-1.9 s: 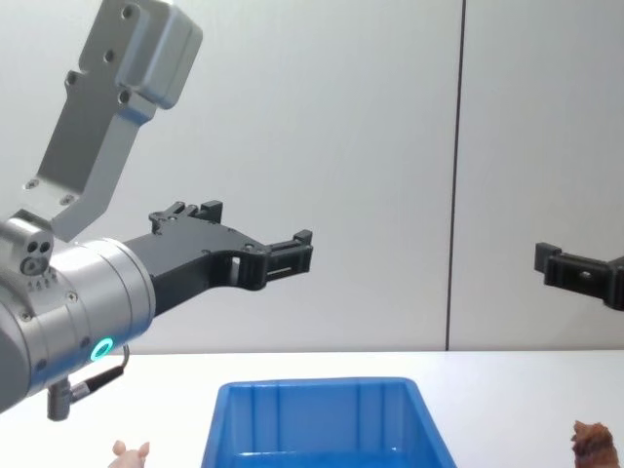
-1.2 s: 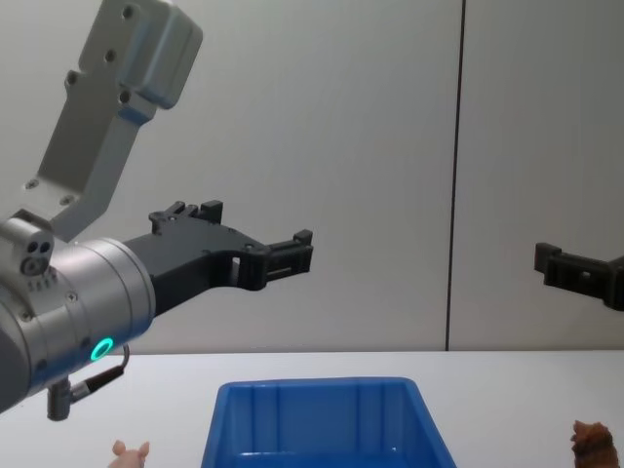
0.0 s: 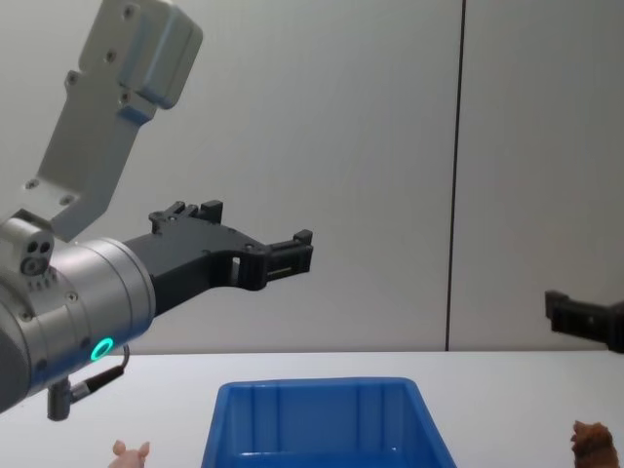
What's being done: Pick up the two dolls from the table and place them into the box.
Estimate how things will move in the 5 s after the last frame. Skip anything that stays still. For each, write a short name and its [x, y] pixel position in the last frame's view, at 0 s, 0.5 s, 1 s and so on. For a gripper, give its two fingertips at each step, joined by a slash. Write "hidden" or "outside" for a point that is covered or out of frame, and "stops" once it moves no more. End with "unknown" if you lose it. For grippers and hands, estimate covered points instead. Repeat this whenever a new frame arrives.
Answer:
brown toy lion: [600, 461] [600, 461] [600, 461] [600, 461] [599, 460] [589, 419] [541, 341] [442, 303] [357, 466] hidden hidden
robot's right gripper: [549, 309]/outside [573, 370]/outside [583, 448]/outside outside outside [595, 460]/[621, 455] [542, 371]/[568, 365] [445, 330]/[469, 322] [316, 362]/[364, 341] [295, 378]/[375, 343] [378, 360]/[461, 329]

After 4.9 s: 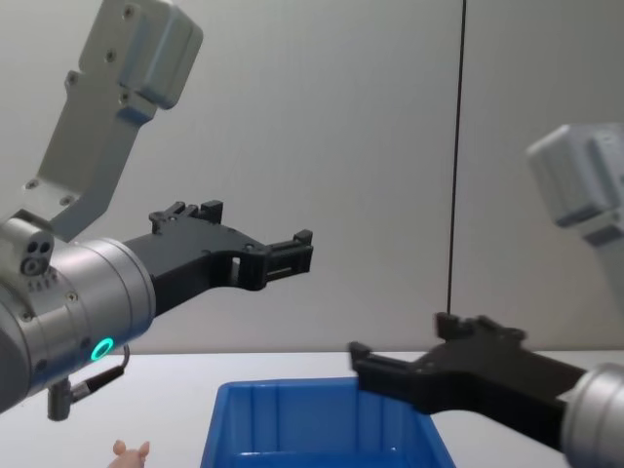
round blue toy: hidden hidden hidden hidden hidden hidden hidden [471, 397] [410, 351] [333, 420] [277, 463]
robot's right gripper: [355, 362]/[437, 330] [449, 376]/[534, 347] [474, 433]/[557, 405] [488, 465]/[569, 437] outside/[546, 451] outside outside [461, 377]/[474, 373] [392, 325]/[402, 321] [313, 377]/[339, 365] [307, 379]/[367, 351]

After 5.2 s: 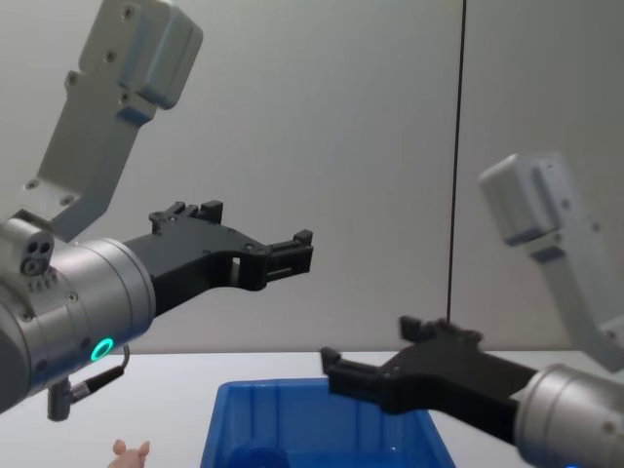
pink toy pig: [127, 464] [127, 464] [127, 464] [127, 464] [127, 464] [127, 464] [127, 464] [127, 464] [126, 464] [123, 465] [127, 420]
robot's left gripper: [217, 209]/[300, 239] [217, 209]/[300, 239] [208, 217]/[291, 245] [167, 251]/[250, 271] [124, 315]/[207, 329] [81, 394]/[168, 406] [62, 441]/[150, 453] [60, 466]/outside outside outside [107, 422]/[138, 430]
robot's right gripper: [328, 365]/[402, 332] [407, 348]/[488, 318] [450, 348]/[535, 320] [463, 348]/[549, 321] [467, 348]/[553, 321] stops

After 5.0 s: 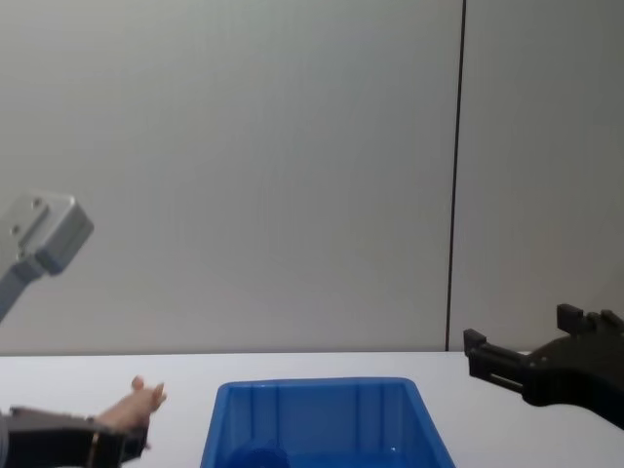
pink toy pig: [127, 420] [175, 342] [243, 301] [333, 465] stops
robot's left gripper: [107, 422]/[138, 430] [159, 343]/[188, 352] [228, 302]/[257, 311] [286, 298]/[342, 318] [315, 299]/[378, 322] [324, 299]/[387, 322] stops

